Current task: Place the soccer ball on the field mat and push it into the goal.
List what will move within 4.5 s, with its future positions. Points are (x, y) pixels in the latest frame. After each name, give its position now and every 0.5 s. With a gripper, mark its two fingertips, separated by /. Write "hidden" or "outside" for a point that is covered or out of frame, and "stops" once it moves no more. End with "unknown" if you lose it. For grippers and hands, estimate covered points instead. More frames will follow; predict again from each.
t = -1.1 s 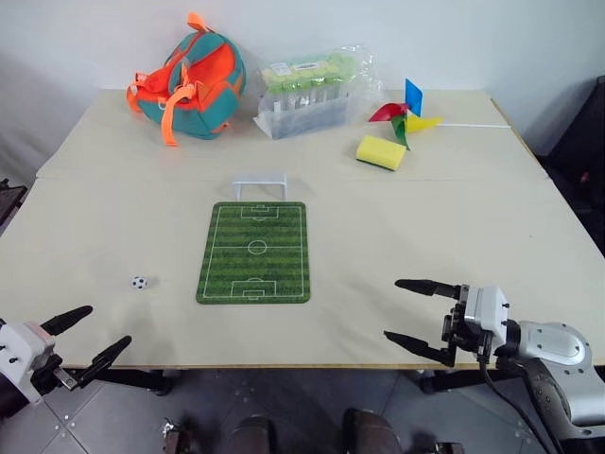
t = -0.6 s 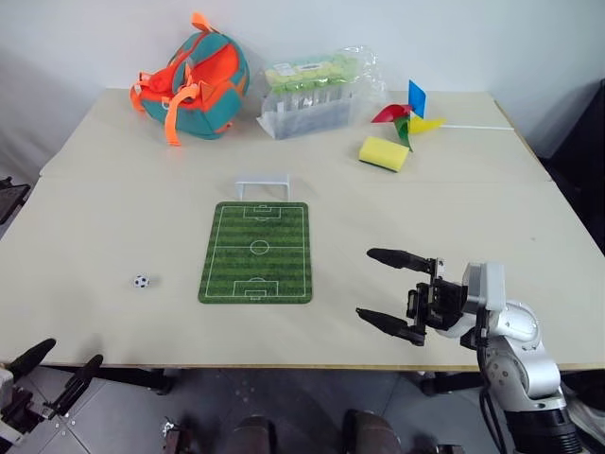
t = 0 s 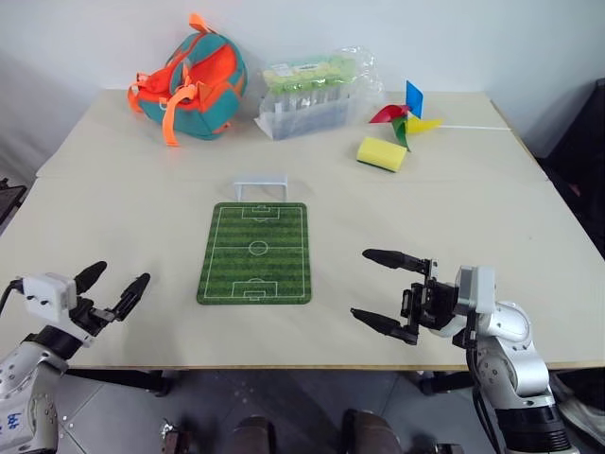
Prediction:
small soccer ball: hidden (140, 284) (141, 285) (180, 279) (235, 282) (257, 284) (257, 284) (257, 284) (258, 261) (259, 238)
left gripper: (106, 263)/(148, 274) (128, 273)/(158, 282) (141, 278)/(158, 283) (185, 272)/(194, 281) (241, 276)/(245, 290) (262, 272)/(266, 297) (251, 277)/(257, 306) (229, 327)/(231, 335) (256, 275)/(259, 282) (268, 224)/(272, 231)
right gripper: (362, 253)/(351, 309) (365, 255)/(351, 310) (367, 257)/(352, 310) (381, 265)/(366, 318) (400, 277)/(386, 331) (405, 279)/(390, 333) (396, 270)/(382, 325) (389, 270)/(379, 324) (398, 278)/(383, 328) (406, 286)/(387, 333)

